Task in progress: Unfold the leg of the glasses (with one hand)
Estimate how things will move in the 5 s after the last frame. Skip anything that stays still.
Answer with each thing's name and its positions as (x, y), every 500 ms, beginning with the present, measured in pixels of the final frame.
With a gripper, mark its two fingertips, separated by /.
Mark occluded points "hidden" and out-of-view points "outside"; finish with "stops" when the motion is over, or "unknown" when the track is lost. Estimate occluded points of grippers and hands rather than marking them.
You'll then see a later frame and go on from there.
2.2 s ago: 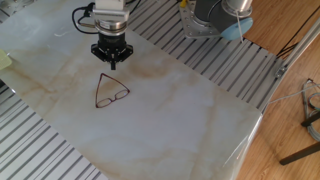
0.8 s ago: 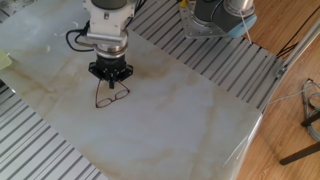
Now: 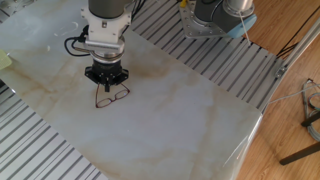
red-framed glasses: (111, 93) (111, 93) (110, 91) (110, 91) (110, 92) (110, 92) (110, 92) (110, 91) (110, 83) stops
gripper: (107, 90)/(107, 90) (110, 85)/(109, 84) (115, 78)/(115, 78) (117, 78)/(115, 78) (123, 79)/(107, 78) (122, 85)/(106, 84) (124, 86)/(105, 87) (128, 81)/(109, 83) (134, 74)/(116, 76) (135, 72)/(118, 74) (129, 74)/(117, 75)

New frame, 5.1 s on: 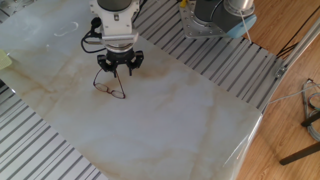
red-framed glasses: (110, 82) (112, 82) (116, 82) (121, 82) (124, 78) (125, 76) (115, 73) (110, 75) (106, 78) (108, 82) (113, 80)
gripper: (129, 74)/(117, 75) (117, 75)/(115, 75) (117, 77)/(117, 77) (121, 75)/(120, 75) (122, 69)/(121, 69) (123, 66)/(122, 66) (117, 62)/(117, 62) (111, 63)/(111, 63) (109, 67)/(105, 67) stops

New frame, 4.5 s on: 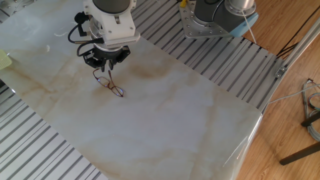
gripper: (111, 67)/(102, 69) (111, 66)/(104, 68) (109, 66)/(103, 67) (109, 71)/(104, 72) (111, 73)/(107, 74) (112, 70)/(108, 71) (113, 69)/(108, 70) (114, 68)/(109, 69) (112, 64)/(109, 65) (112, 62)/(108, 63) (113, 61)/(109, 62)

